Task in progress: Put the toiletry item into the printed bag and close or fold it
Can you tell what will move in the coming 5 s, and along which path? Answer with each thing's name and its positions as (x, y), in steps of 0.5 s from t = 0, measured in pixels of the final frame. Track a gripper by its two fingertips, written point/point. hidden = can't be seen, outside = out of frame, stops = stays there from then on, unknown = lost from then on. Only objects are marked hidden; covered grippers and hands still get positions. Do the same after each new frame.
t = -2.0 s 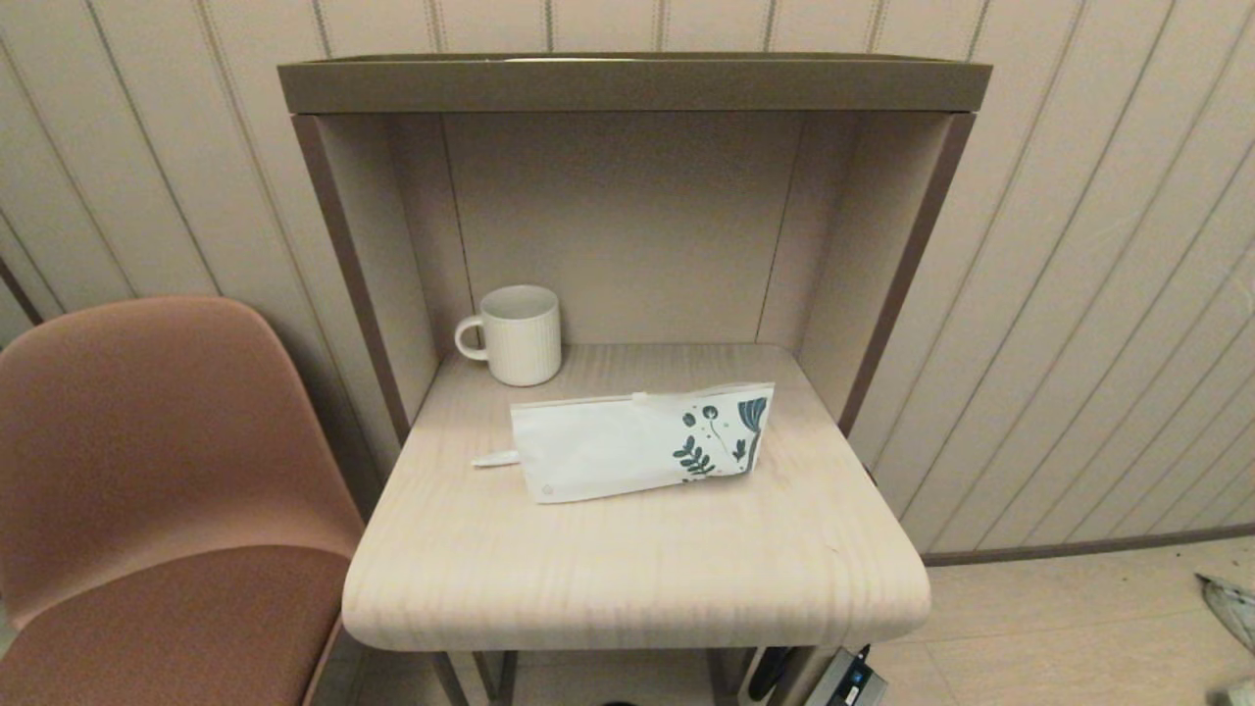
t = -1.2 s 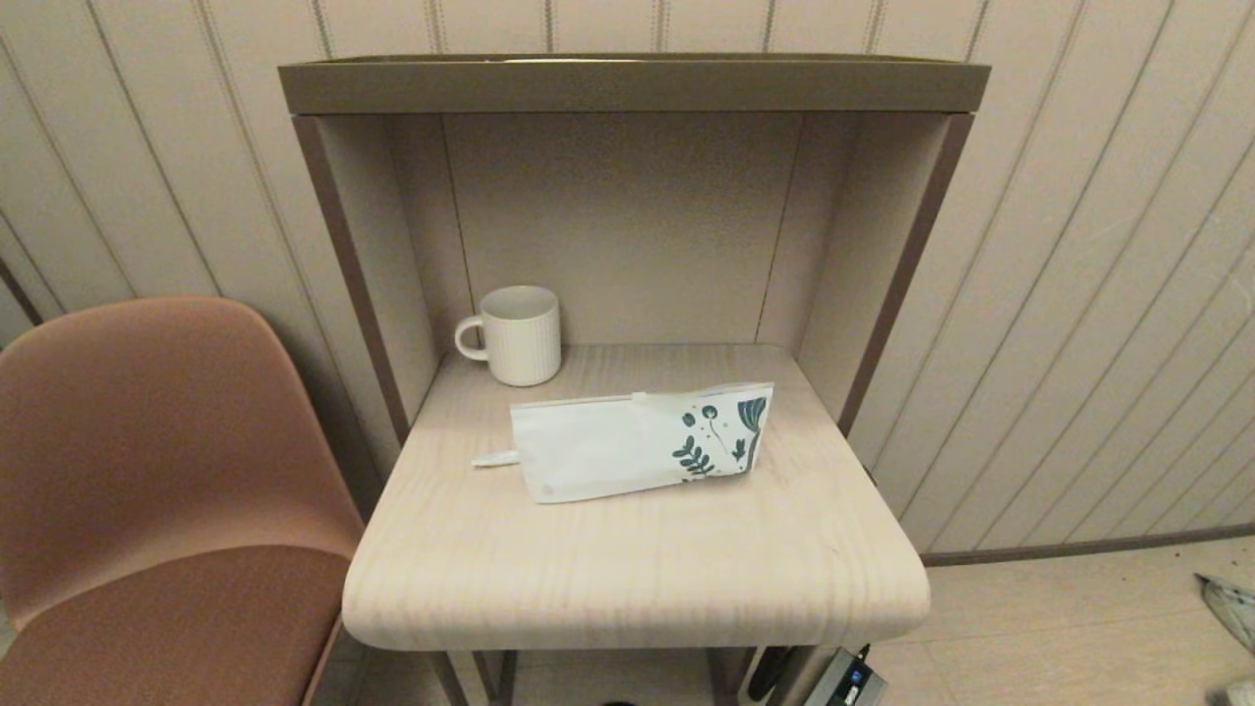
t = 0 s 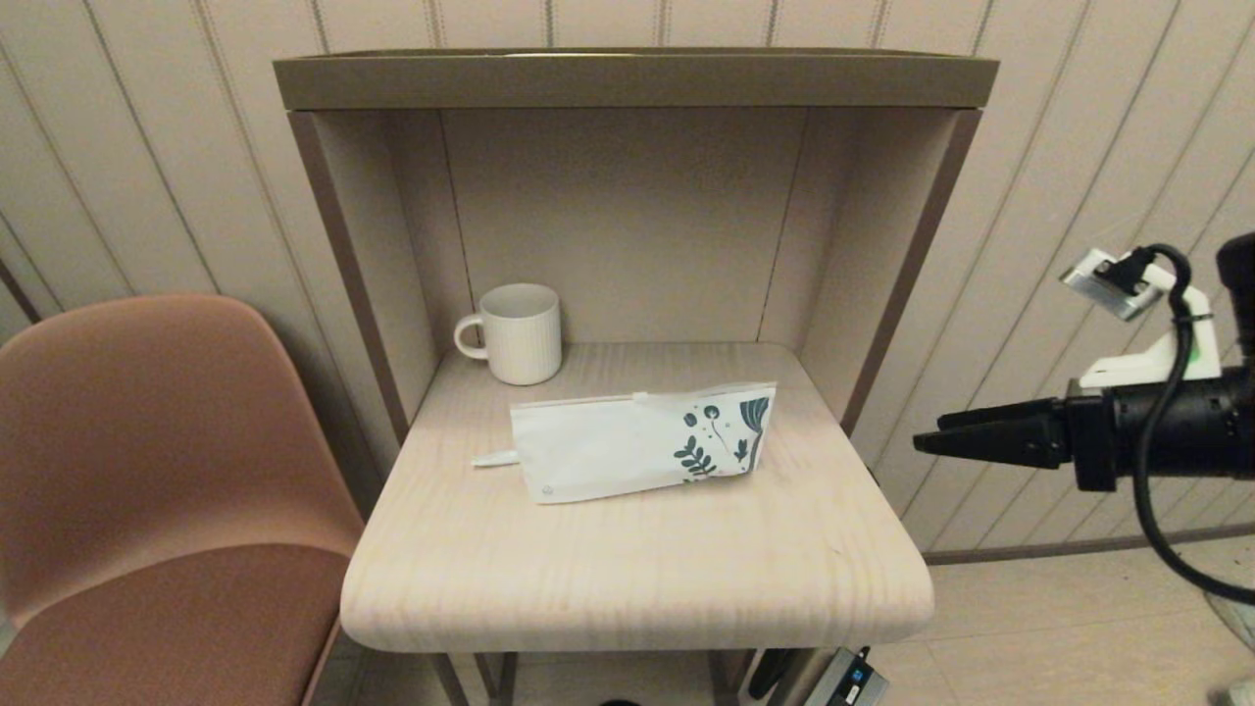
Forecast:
robot's right gripper: (913, 447)/(936, 428) (924, 498)/(950, 459) (908, 503)/(940, 455) (860, 465)/(896, 419) (801, 463)/(824, 408) (763, 443)/(783, 390) (727, 437)/(743, 389) (718, 467)/(724, 408) (728, 481)/(729, 414) (717, 460)/(722, 398) (704, 472)/(708, 407)

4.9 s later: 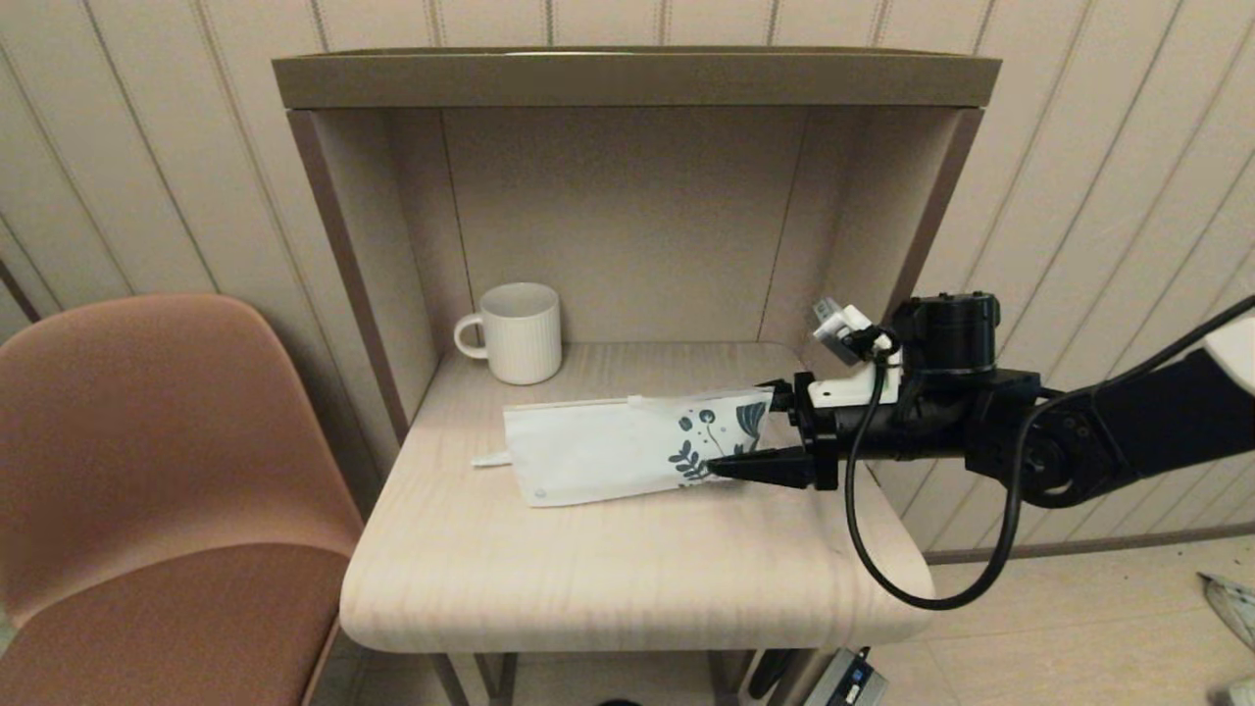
white zip bag with leaf print: (635, 447) (635, 447) (640, 436) (648, 424) (715, 431) (748, 430) (723, 395) (720, 444) (697, 509) (677, 506) (632, 519)
robot's right gripper: (707, 470)/(711, 406) (708, 452)/(711, 413) (715, 432)/(715, 430) (727, 428)/(727, 425) (827, 461)/(827, 457) (854, 440)/(853, 436) (800, 396)/(801, 393) (803, 424)/(803, 420) (790, 521)/(790, 516) (763, 504)/(763, 499) (735, 500)/(735, 494)

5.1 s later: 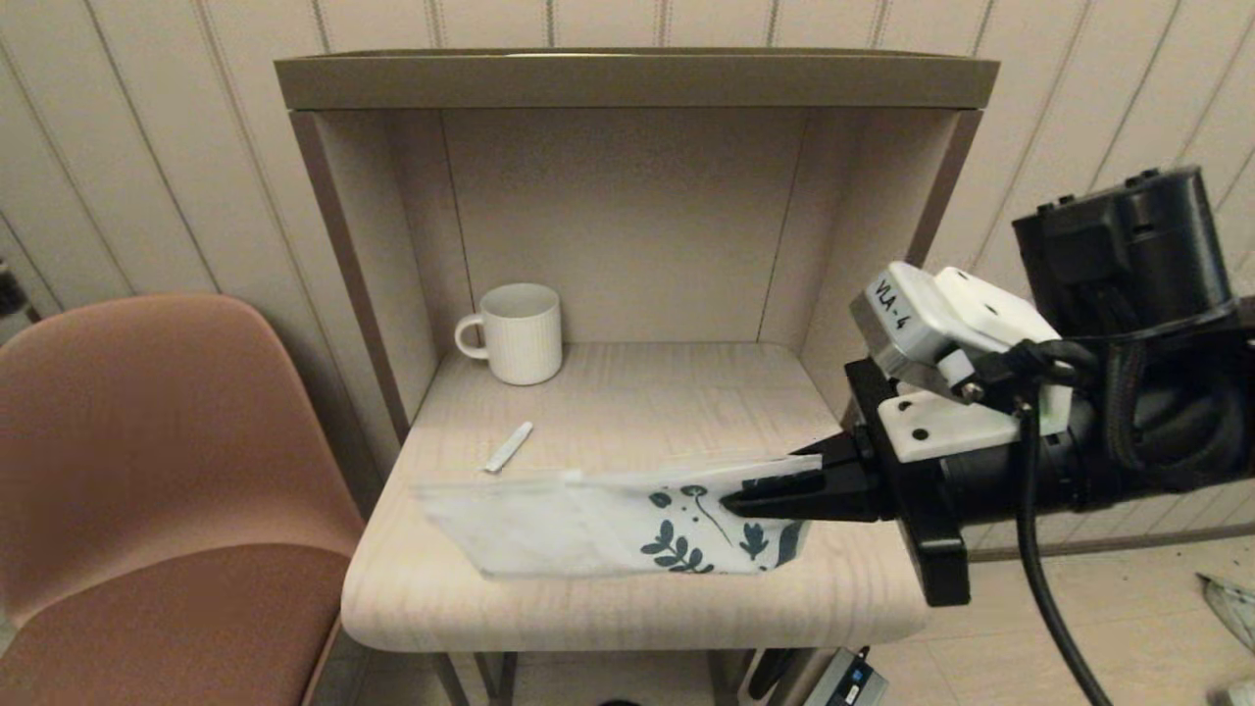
white zip bag with leaf print: (625, 522) (594, 500) (585, 483) (588, 472) (596, 459) stops
robot's left gripper: (19, 285)/(18, 286) (415, 306)/(415, 316) (523, 345)/(524, 390) (551, 362)/(556, 422) (542, 365)/(546, 435) (540, 361)/(543, 434) (540, 360)/(543, 436) (543, 367)/(546, 445) (545, 399)/(545, 415) (557, 412)/(557, 416) (540, 444)/(540, 448)
robot's right gripper: (726, 509)/(725, 503) (689, 492)/(689, 486) (678, 469)/(679, 464) (682, 458)/(682, 453) (692, 445)/(692, 440) (690, 443)/(690, 438) (685, 445)/(685, 441) (679, 442)/(679, 438) (675, 440)/(675, 435) (673, 442)/(673, 438) (693, 425)/(693, 421)

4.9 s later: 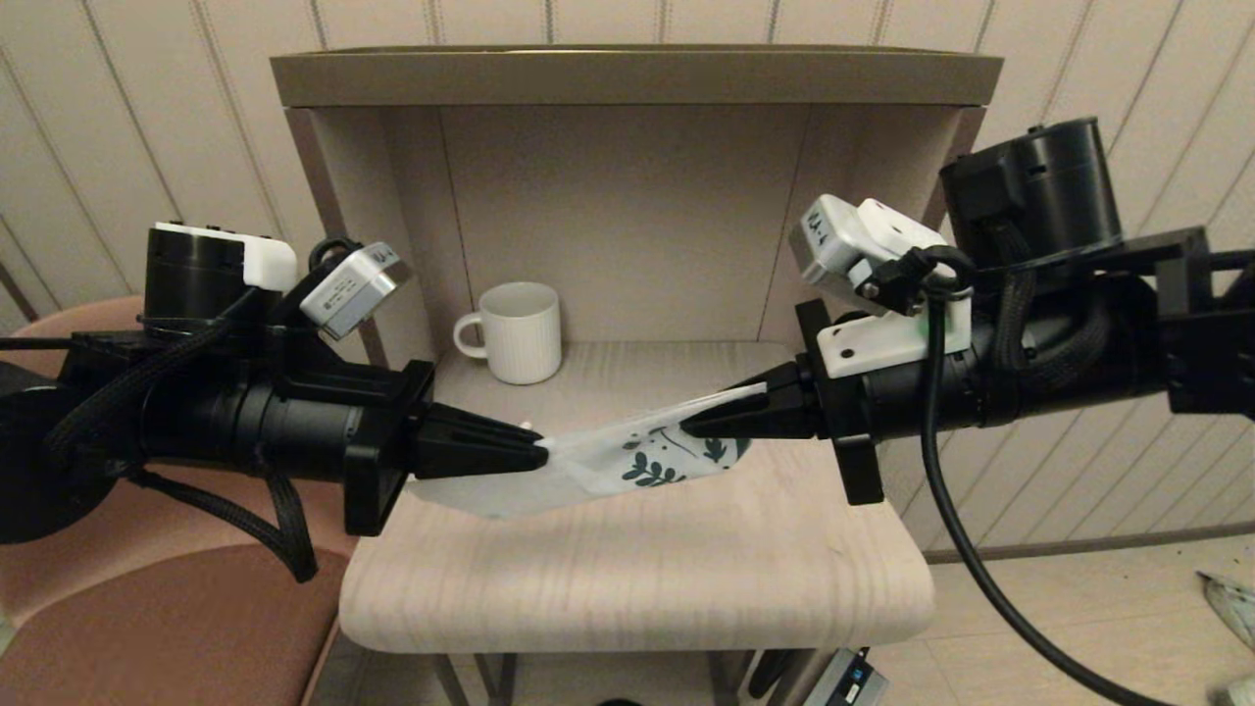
white zip bag with leaf print: (590, 459) (618, 452) (650, 448) (664, 435) (669, 429) (668, 431) (665, 437) (711, 401) (761, 367) (799, 338) (818, 314)
robot's left gripper: (544, 442)/(544, 447) (518, 449)/(517, 453) (488, 455)/(488, 459) (481, 444)/(480, 448) (512, 437)/(512, 441) (514, 423)/(513, 460) (456, 382)/(455, 447) (400, 427)/(402, 483) (424, 451)/(435, 498) (446, 450)/(448, 452) (458, 465)/(463, 469)
robot's right gripper: (688, 428)/(688, 423) (726, 409)/(726, 405) (758, 403)/(758, 399) (759, 403)/(759, 399) (756, 417)/(756, 412) (757, 419)/(757, 415) (762, 416)/(762, 412) (806, 379)/(806, 375) (867, 350)/(867, 346) (906, 329)/(906, 325) (929, 305)/(929, 302)

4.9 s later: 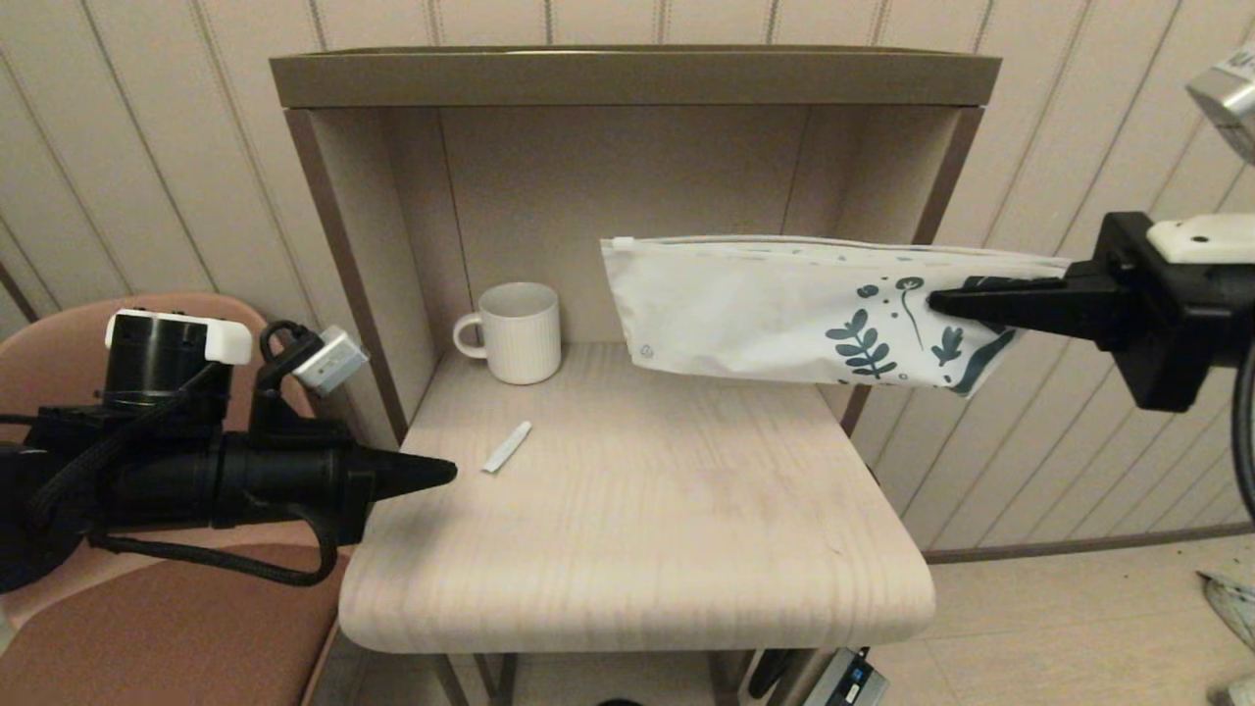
robot's left gripper: (456, 466)/(458, 468) (472, 444)/(503, 472) (469, 439)/(515, 477) (466, 437)/(517, 479) (464, 437)/(517, 482) (467, 438)/(524, 484) (449, 413)/(515, 453) (453, 422)/(521, 461) (470, 428)/(536, 466) (477, 436)/(525, 464) (500, 451)/(502, 452)

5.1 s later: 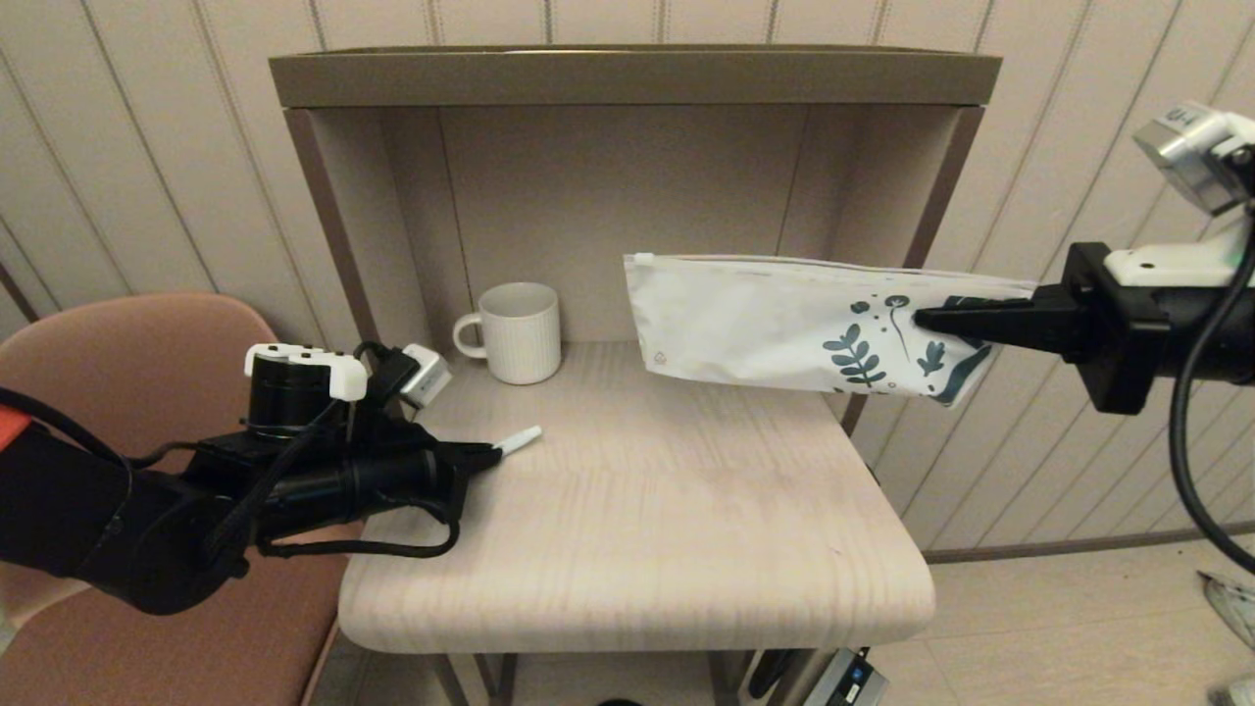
white zip bag with leaf print: (820, 328) (817, 333) (780, 418) (733, 510) (721, 492) (711, 465) (701, 439) stops
small white toiletry tube: (510, 445) (513, 426) (502, 351) (515, 267) (629, 302) (672, 344) (704, 385) (711, 370) (710, 346) (704, 372) (701, 366)
robot's left gripper: (500, 451)/(502, 452) (503, 435)/(505, 436) (486, 368)/(488, 369) (493, 278)/(494, 279) (604, 309)/(606, 309) (661, 342)/(662, 343) (676, 393)/(678, 394) (680, 407)/(681, 409) (677, 351)/(679, 352) (677, 381)/(678, 382) (676, 377)/(677, 378)
robot's right gripper: (917, 322)/(916, 319) (917, 323)/(917, 321) (888, 403)/(888, 400) (826, 500)/(826, 495) (814, 479)/(814, 475) (796, 443)/(796, 440) (790, 427)/(790, 423) stops

